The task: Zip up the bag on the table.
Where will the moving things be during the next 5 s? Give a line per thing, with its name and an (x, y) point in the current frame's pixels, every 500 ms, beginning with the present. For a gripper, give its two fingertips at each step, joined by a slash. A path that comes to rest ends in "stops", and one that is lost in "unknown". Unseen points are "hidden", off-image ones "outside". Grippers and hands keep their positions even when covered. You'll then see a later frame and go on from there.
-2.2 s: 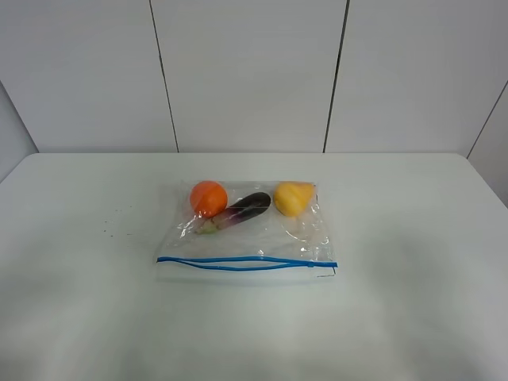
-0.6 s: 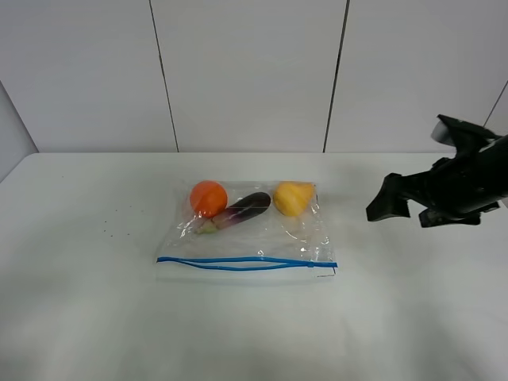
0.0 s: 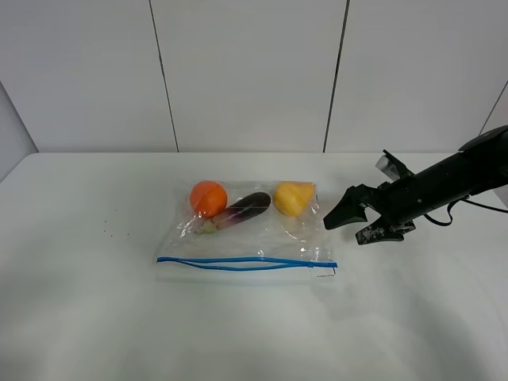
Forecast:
clear zip bag with blue zipper: (248, 226) (248, 226) (248, 226) (247, 226) (246, 225) (246, 224) (245, 223) (245, 217) (243, 205) (241, 197) (238, 194)
right gripper: (325, 228)/(358, 242) (314, 241)/(338, 257) (310, 243)/(331, 259) (310, 248)/(323, 260) (313, 252)/(320, 259) (315, 253)/(318, 258) (315, 253)/(317, 257) (313, 244)/(315, 249) (312, 225)/(314, 229) (307, 209)/(308, 214) (298, 201)/(299, 205)

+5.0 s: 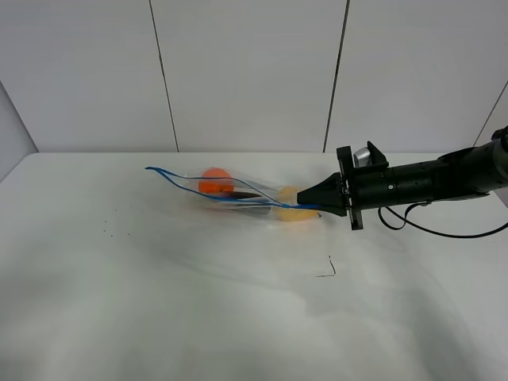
left gripper: outside outside outside outside outside (17, 123)/(0, 147) (133, 128)/(100, 153) (222, 154)/(208, 202) (271, 174)/(270, 229) (280, 179)/(280, 226) (288, 177)/(288, 223)

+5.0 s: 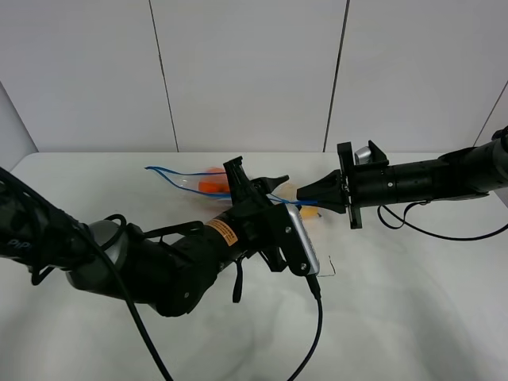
left gripper: (289, 177)/(288, 222) (287, 181)/(287, 219) (290, 196)/(291, 214) (292, 199)/(294, 207) (288, 198)/(290, 205) (242, 186)/(244, 192) (191, 174)/(193, 179) (157, 167)/(159, 171) (145, 165)/(152, 174) (122, 161)/(141, 183) (113, 167)/(132, 187)

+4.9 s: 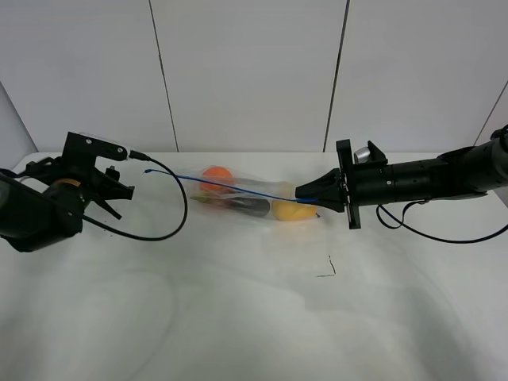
clear zip bag with blue zipper: (240, 194) (240, 194) (240, 194) (240, 194) (240, 194) (240, 194) (240, 194) (240, 194) (239, 195) (235, 217) (232, 232)
left gripper: (113, 167)/(133, 188) (113, 167)/(126, 183) (134, 187)/(90, 192) (99, 219)/(46, 223) (64, 252)/(2, 254) outside outside outside outside outside outside
right gripper: (295, 195)/(297, 200) (295, 195)/(297, 200) (295, 195)/(297, 200) (295, 195)/(297, 200) (295, 195)/(297, 200) (295, 195)/(297, 200) (295, 195)/(297, 200) (295, 196)/(297, 200) (295, 197)/(297, 202) (291, 199)/(311, 238) (337, 189)/(379, 202)

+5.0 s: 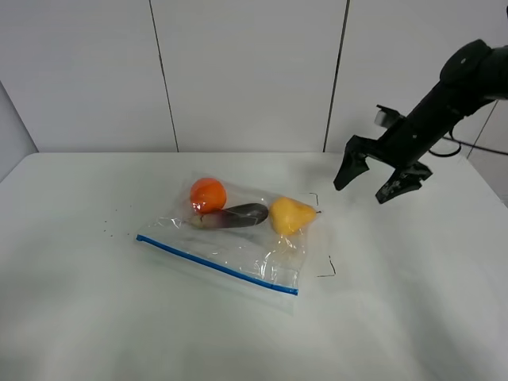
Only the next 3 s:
right gripper: (337, 189)/(379, 202) (363, 183)/(409, 188) (387, 187)/(439, 187) (418, 245)/(468, 246) (464, 329)/(504, 333) (502, 319)/(506, 326) outside

